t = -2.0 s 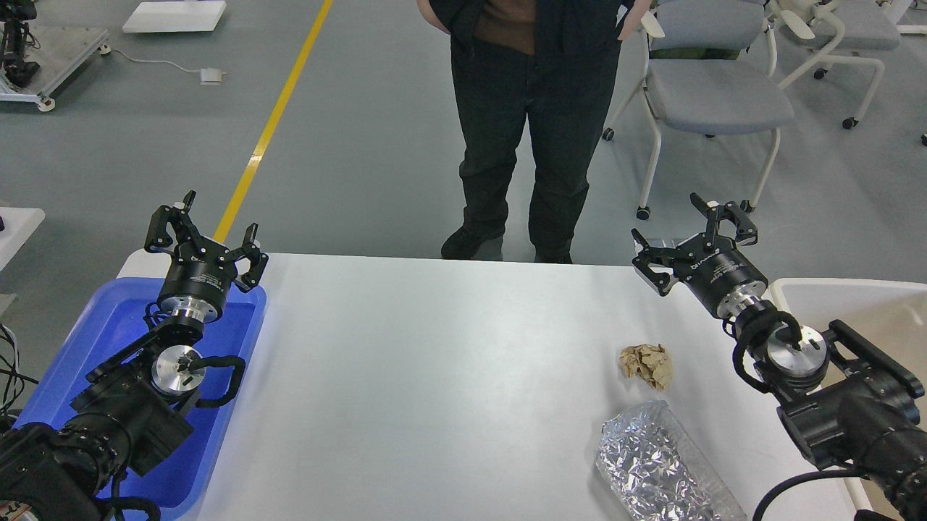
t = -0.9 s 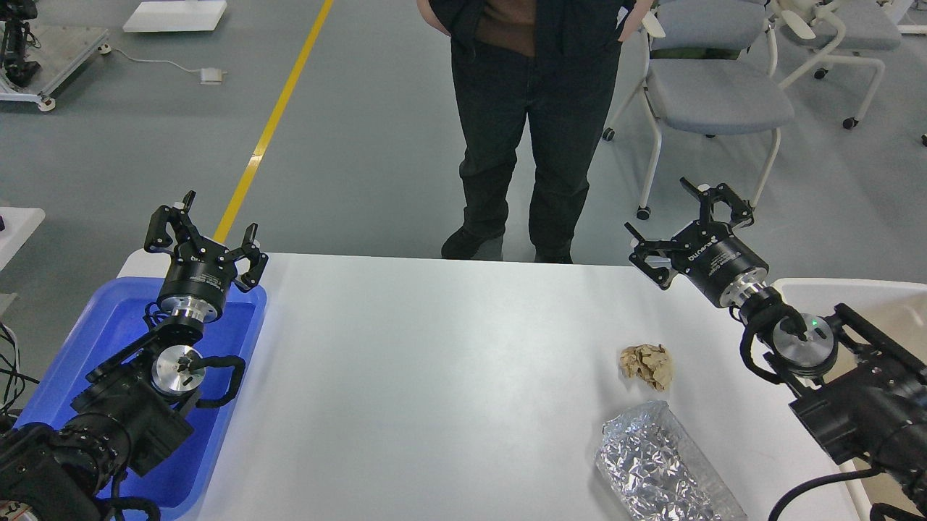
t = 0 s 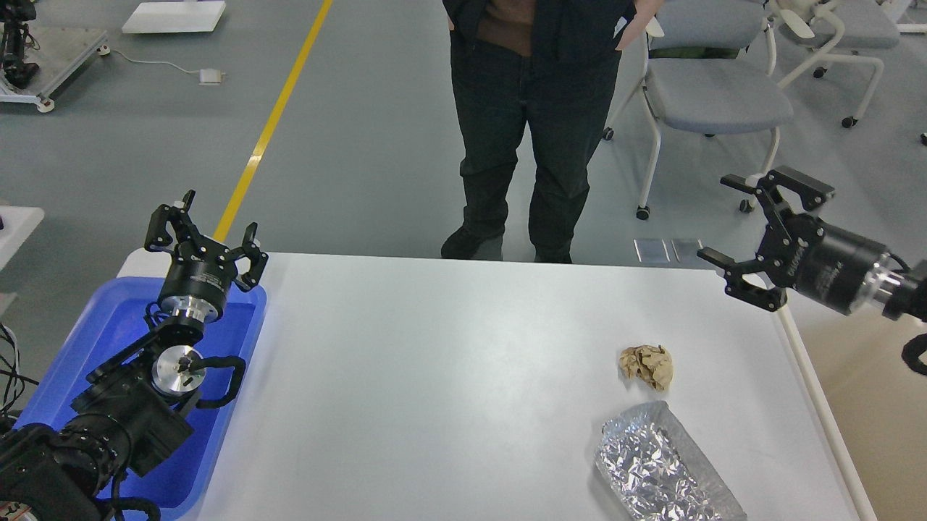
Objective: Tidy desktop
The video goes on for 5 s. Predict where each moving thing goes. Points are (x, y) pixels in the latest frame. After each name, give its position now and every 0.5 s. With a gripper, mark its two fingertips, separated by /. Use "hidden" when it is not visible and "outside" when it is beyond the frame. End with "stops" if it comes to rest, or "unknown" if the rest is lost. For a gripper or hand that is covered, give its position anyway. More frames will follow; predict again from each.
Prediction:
crumpled silver foil bag: (662, 469) (662, 469) (662, 469) (662, 469) (662, 469) (662, 469) (662, 469) (662, 469) (662, 469) (665, 465) (673, 443)
robot's right gripper: (729, 175)/(705, 238) (726, 250)/(732, 302) (689, 316)/(716, 348) (663, 347)/(695, 368) (657, 391)/(695, 400) (658, 423)/(697, 426) (661, 422)/(700, 423) (667, 434)/(704, 434) (672, 434)/(687, 436) (682, 438)/(682, 438) (691, 418)/(691, 418)

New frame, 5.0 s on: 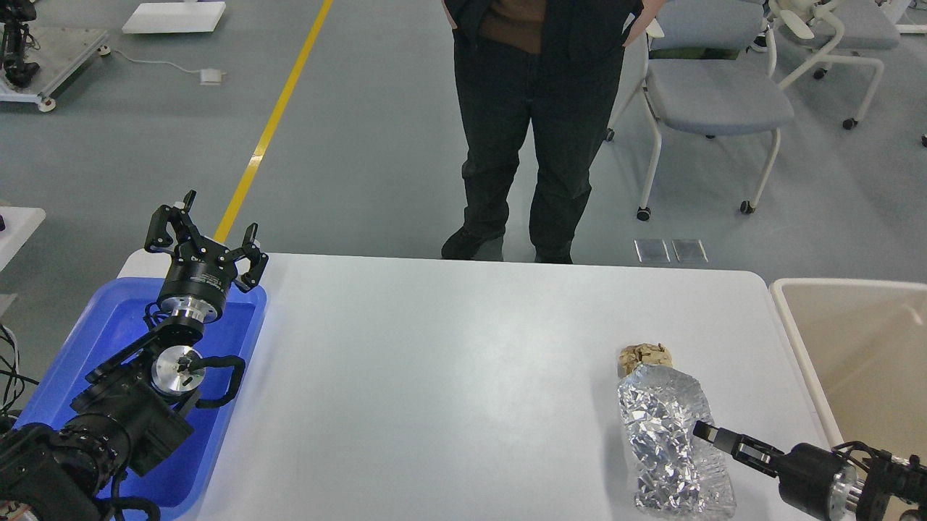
crumpled silver foil bag: (674, 441) (749, 345) (854, 261) (888, 285) (888, 344) (897, 372) hidden hidden hidden hidden hidden
robot's right gripper: (693, 416)/(693, 416) (773, 327)/(773, 327) (900, 244)/(900, 244) outside outside outside outside outside/(920, 379) (858, 202)/(814, 252) (754, 165)/(703, 209) (704, 164)/(652, 204)

